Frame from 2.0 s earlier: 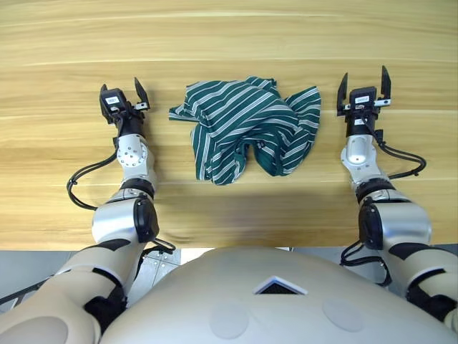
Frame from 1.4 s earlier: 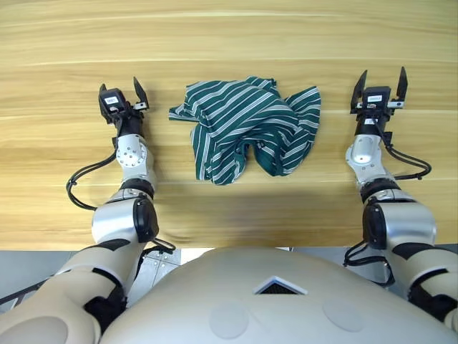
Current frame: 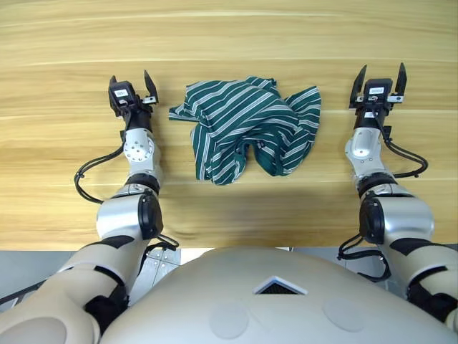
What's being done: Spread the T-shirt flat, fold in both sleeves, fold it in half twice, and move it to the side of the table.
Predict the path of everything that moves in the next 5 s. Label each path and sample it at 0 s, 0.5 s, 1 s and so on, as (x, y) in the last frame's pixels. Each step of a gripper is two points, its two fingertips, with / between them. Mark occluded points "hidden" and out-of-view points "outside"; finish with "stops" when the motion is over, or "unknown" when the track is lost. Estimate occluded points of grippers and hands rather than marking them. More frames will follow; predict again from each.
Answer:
green striped T-shirt: (249, 127) (249, 127) (249, 127) (249, 127) (249, 127) (249, 127) (250, 127) (244, 128) (236, 129) stops
left gripper: (114, 75)/(145, 70) (108, 78)/(138, 69) (102, 80)/(132, 68) (116, 70)/(151, 70) (130, 60)/(169, 72) (185, 117)/(208, 150) (199, 127)/(213, 158) (173, 92)/(198, 127) (136, 45)/(178, 87) (161, 92)/(183, 128) (187, 140)/(188, 168)
right gripper: (366, 64)/(402, 62) (369, 68)/(404, 67) (381, 71)/(417, 77) (375, 70)/(414, 71) (369, 69)/(411, 64) (378, 67)/(423, 58) (376, 62)/(422, 52) (363, 70)/(408, 55) (348, 80)/(391, 59) (332, 102)/(365, 77) (317, 125)/(339, 95)

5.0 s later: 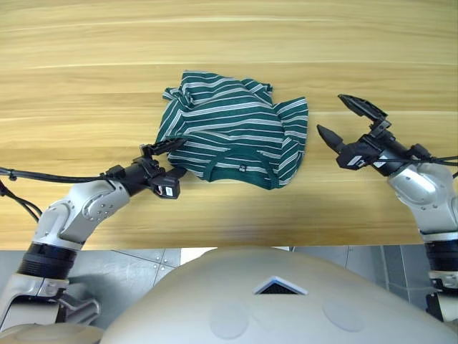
green striped T-shirt: (236, 130) (236, 130) (236, 130) (236, 129) (236, 129) (236, 129) (236, 128) (239, 121) (247, 92) (254, 41) (260, 33)
left gripper: (187, 140)/(188, 168) (188, 146)/(189, 164) (191, 151)/(190, 160) (197, 151)/(196, 156) (207, 151)/(206, 157) (207, 149)/(205, 155) (206, 148)/(205, 154) (197, 133)/(198, 139) (183, 112)/(187, 118) outside outside
right gripper: (317, 125)/(339, 95) (316, 123)/(337, 93) (313, 135)/(332, 107) (305, 183)/(314, 158) (300, 152)/(309, 127) (292, 155)/(299, 133) (292, 149)/(294, 139) (304, 133)/(307, 128) (320, 117)/(323, 112) outside outside

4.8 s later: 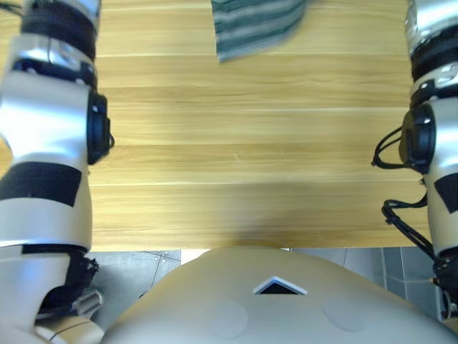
green striped T-shirt: (258, 11) (263, 66) (256, 95) (253, 106) (256, 109) (261, 114) (264, 118) (255, 124) (238, 132) (237, 131) (239, 123)
left gripper: outside (180, 90)/(184, 94) (171, 129)/(176, 135) (168, 151)/(178, 160) (156, 132)/(171, 143) (183, 124)/(195, 137) (243, 137)/(247, 151) (251, 150)/(250, 164) (208, 157)/(210, 171) (205, 153)/(213, 166) (196, 138)/(207, 151)
right gripper: outside (333, 106)/(338, 101) (321, 143)/(328, 135) (318, 136)/(329, 121) (324, 143)/(334, 125) (332, 137)/(341, 120) (341, 103)/(352, 87) (341, 101)/(351, 85) (318, 124)/(322, 108) (296, 119)/(296, 102) outside

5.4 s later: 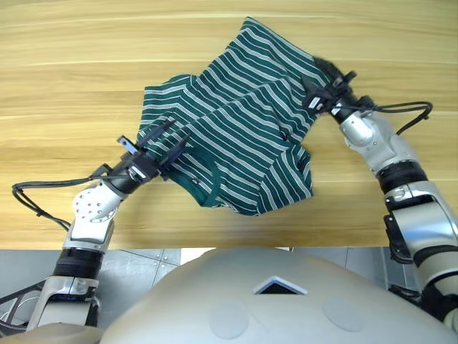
green striped T-shirt: (239, 123) (254, 118) (264, 116) (273, 115) (272, 115) (269, 118) (267, 119) (265, 121) (262, 125) (255, 137) (255, 137)
left gripper: (175, 120)/(190, 135) (265, 128)/(266, 143) (258, 162)/(261, 177) (254, 173)/(259, 190) (266, 123)/(270, 141) (284, 178)/(282, 194) (278, 180)/(276, 195) (271, 183)/(270, 196) (266, 189)/(264, 200) (261, 175)/(260, 190) (245, 66)/(251, 85)
right gripper: (301, 77)/(313, 57) (315, 85)/(325, 69) (320, 77)/(332, 62) (323, 69)/(336, 55) (319, 67)/(332, 54) (318, 67)/(330, 54) (317, 67)/(329, 54) (316, 67)/(328, 54) (315, 65)/(327, 51) (310, 57)/(322, 42) (294, 62)/(310, 44)

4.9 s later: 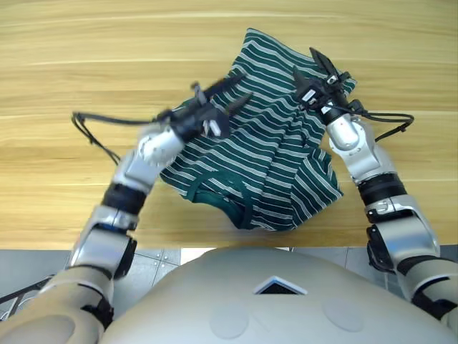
green striped T-shirt: (255, 137) (238, 130) (214, 119) (220, 121) (233, 126) (247, 130) stops
left gripper: (246, 75)/(253, 94) (209, 53)/(214, 70) (156, 57)/(164, 71) (148, 52)/(160, 63) (129, 45)/(144, 54) (110, 38)/(128, 44) (141, 128)/(152, 138) (146, 158)/(153, 169) (154, 154)/(157, 166) (164, 145)/(164, 158) (163, 143)/(164, 149)
right gripper: (294, 66)/(310, 47) (301, 51)/(318, 34) (298, 58)/(314, 41) (291, 89)/(301, 72) (317, 123)/(326, 107) (344, 157)/(351, 141) (292, 102)/(309, 81) (301, 76)/(318, 54) (311, 71)/(329, 49) (317, 69)/(336, 47) (322, 71)/(342, 50)

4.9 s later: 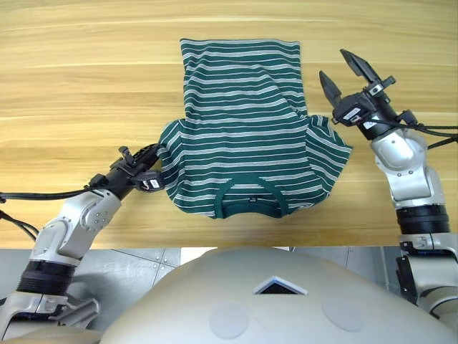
green striped T-shirt: (248, 131) (248, 130) (253, 129) (254, 129) (255, 129) (255, 129) (255, 129) (255, 125) (233, 129) (232, 134) (233, 134)
left gripper: (163, 145)/(164, 150) (161, 138)/(163, 143) (186, 125)/(188, 131) (205, 133)/(208, 140) (201, 139)/(213, 155) (169, 95)/(188, 112) (184, 98)/(201, 113) (205, 96)/(216, 113) (180, 100)/(193, 117) (172, 94)/(189, 109) (162, 62)/(184, 80)
right gripper: (320, 70)/(340, 49) (330, 73)/(351, 54) (333, 75)/(356, 57) (333, 77)/(356, 58) (332, 76)/(353, 57) (329, 75)/(350, 56) (329, 74)/(351, 56) (331, 72)/(354, 54) (326, 141)/(340, 125) (334, 173)/(343, 159) (344, 158)/(353, 144)

